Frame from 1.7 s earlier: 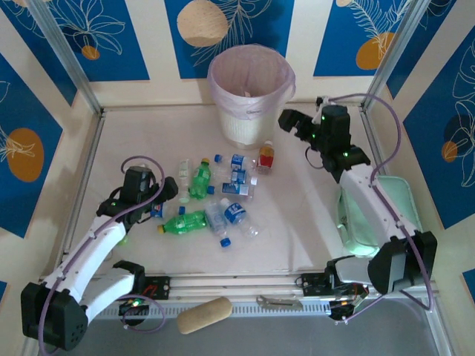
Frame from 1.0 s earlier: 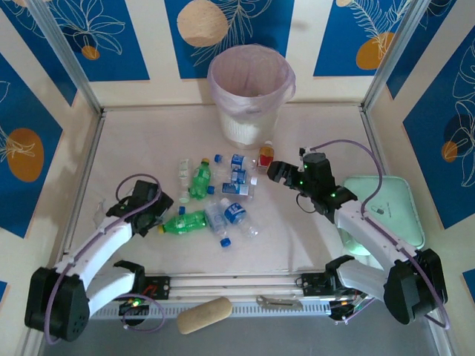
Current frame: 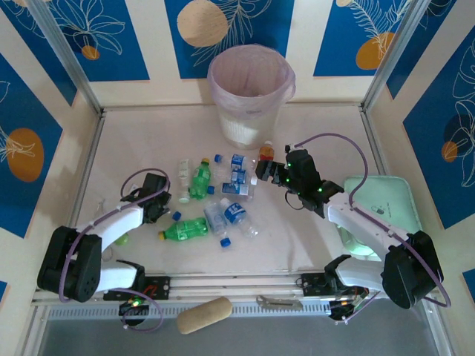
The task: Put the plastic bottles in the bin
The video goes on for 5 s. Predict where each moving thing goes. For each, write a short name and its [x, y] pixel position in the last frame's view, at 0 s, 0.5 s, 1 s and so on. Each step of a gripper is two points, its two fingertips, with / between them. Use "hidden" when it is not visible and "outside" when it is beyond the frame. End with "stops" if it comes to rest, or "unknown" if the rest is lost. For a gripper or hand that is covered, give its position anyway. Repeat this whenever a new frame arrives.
clear bottle with blue cap and blue label: [157, 205] [168, 164] [180, 122] [205, 85] [241, 50] hidden hidden hidden hidden hidden hidden
robot's left gripper: [154, 211]/[161, 197] [149, 196]/[156, 186] [163, 138]/[172, 132] [211, 67]/[220, 65] [240, 48]/[249, 47] [236, 64]/[259, 63] [217, 74]/[241, 75] [192, 153]/[215, 154] [185, 176]/[207, 173] [186, 178]/[207, 175] [187, 180]/[208, 176]
robot's right gripper: [262, 166]/[286, 170] [263, 166]/[287, 171] [265, 163]/[289, 168] [273, 160]/[296, 167] [279, 165]/[302, 172] [280, 166]/[303, 174] [277, 170]/[299, 179] [266, 154]/[287, 163] [256, 149]/[276, 156] [258, 157]/[276, 163] [263, 161]/[278, 166]

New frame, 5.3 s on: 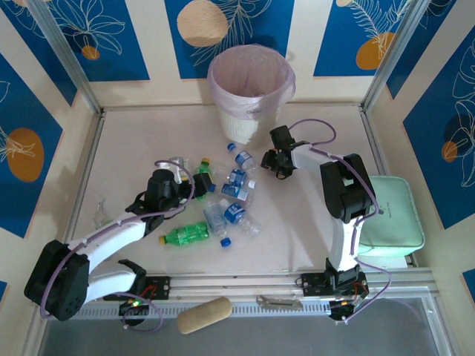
bottle with red and gold label: [275, 156] [283, 149] [295, 118] [274, 87] [254, 56] [246, 93] [249, 95] stops
robot's left gripper: [187, 180]/[208, 176] [188, 180]/[208, 176] [189, 180]/[209, 174] [180, 182]/[200, 177] [172, 186]/[193, 180] [172, 186]/[193, 180] [172, 187]/[193, 181] [173, 191]/[193, 182] [174, 190]/[192, 179] [176, 185]/[193, 174] [177, 184]/[194, 173]
robot's right gripper: [269, 165]/[282, 170] [275, 161]/[288, 166] [285, 125]/[299, 129] [261, 71]/[276, 73] [246, 65]/[260, 66] [242, 68]/[264, 70] [229, 86]/[254, 83] [228, 151]/[251, 144] [229, 204]/[249, 200] [230, 223]/[251, 216] [235, 223]/[252, 213]

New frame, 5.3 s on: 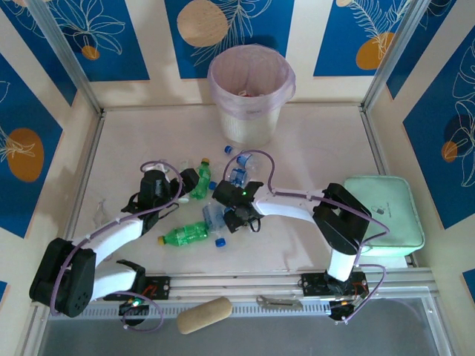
large white-capped bottle with blue label: [237, 217] [236, 215] [238, 211] [244, 191] [255, 127] [260, 70] [256, 60] [245, 74] [235, 86] stops
robot's left gripper: [177, 184]/[194, 173] [177, 184]/[194, 173] [177, 184]/[194, 173] [177, 183]/[194, 172] [180, 182]/[196, 171] [176, 180]/[195, 172] [173, 183]/[192, 175] [172, 183]/[191, 175] [173, 188]/[192, 180] [173, 206]/[193, 200] [173, 223]/[194, 217]
robot's right gripper: [236, 224]/[253, 214] [236, 224]/[252, 214] [237, 221]/[250, 214] [240, 205]/[251, 204] [250, 137]/[259, 138] [254, 68]/[266, 69] [250, 62]/[263, 63] [241, 69]/[262, 69] [234, 76]/[259, 74] [227, 133]/[250, 127] [240, 146]/[264, 144]

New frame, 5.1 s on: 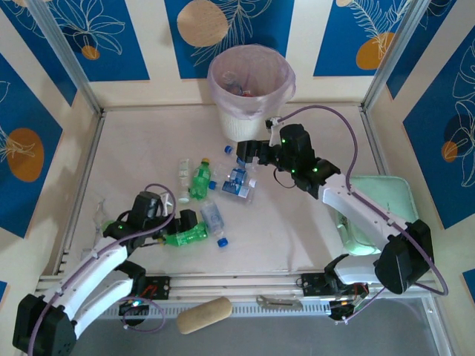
large green bottle with yellow cap: [184, 235] [189, 242] [189, 251] [187, 252] [185, 249] [197, 204] [232, 126] [246, 63] [244, 73] [251, 92] [250, 92]
robot's left gripper: [174, 225]/[195, 219] [177, 235]/[200, 233] [179, 239]/[203, 245] [177, 239]/[198, 246] [180, 238]/[195, 241] [189, 196]/[203, 197] [234, 108]/[246, 110] [242, 50]/[254, 50] [235, 57]/[248, 58] [228, 57]/[252, 59] [197, 85]/[224, 89]
robot's right gripper: [240, 145]/[264, 144] [241, 146]/[264, 146] [243, 145]/[266, 145] [246, 145]/[269, 146] [248, 144]/[271, 146] [252, 145]/[274, 148] [272, 157]/[294, 162] [287, 162]/[309, 170] [299, 165]/[321, 173] [293, 164]/[314, 171] [259, 164]/[281, 166]

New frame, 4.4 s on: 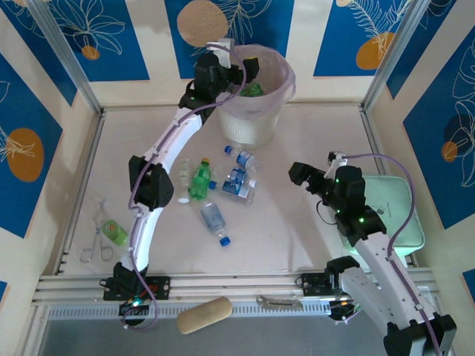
blue-capped bottle with blue and white label: [232, 189] [232, 189] [232, 189] [232, 189] [232, 189] [232, 193] [230, 194] [226, 159] [238, 103] [248, 50] [249, 69]
robot's left gripper: [230, 56]/[254, 58] [203, 72]/[230, 76] [166, 145]/[192, 144] [143, 172]/[167, 163] [151, 174]/[172, 163] [153, 176]/[173, 165] [152, 176]/[173, 165] [152, 176]/[173, 165] [154, 175]/[175, 165] [158, 181]/[178, 171] [159, 182]/[179, 172]
robot's right gripper: [295, 165]/[316, 172] [269, 165]/[290, 168] [223, 171]/[245, 163] [218, 191]/[238, 177] [220, 200]/[237, 183] [225, 201]/[237, 187] [227, 199]/[235, 189] [218, 171]/[227, 163] [232, 105]/[243, 100] [240, 48]/[254, 45] [240, 69]/[257, 65]

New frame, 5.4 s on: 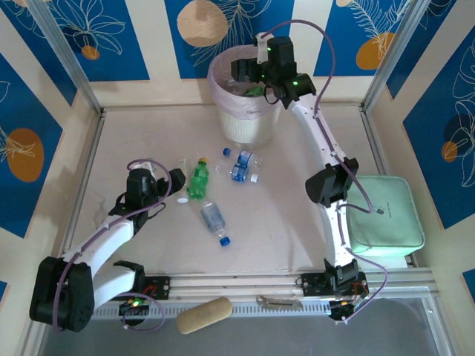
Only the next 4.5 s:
bottle with red and gold label: hidden [239, 82] [244, 81] [250, 79] stops
clear bottle with white cap and pale label: [183, 180] [183, 180] [182, 180] [181, 180] [180, 175] [180, 162] [180, 149] [198, 110] [220, 73] [233, 63]
robot's left gripper: [159, 183]/[179, 173] [165, 173]/[186, 165] [170, 174]/[190, 168] [172, 178]/[192, 174] [171, 182]/[189, 179] [173, 180]/[186, 179] [172, 162]/[186, 160] [188, 115]/[202, 114] [223, 57]/[236, 56] [233, 61]/[244, 59]
robot's right gripper: [236, 66]/[262, 62] [231, 111]/[257, 103] [250, 160]/[274, 158] [243, 165]/[265, 165] [237, 164]/[260, 163] [237, 164]/[259, 163] [237, 164]/[260, 163] [245, 163]/[267, 164] [255, 167]/[278, 169] [267, 169]/[290, 172]

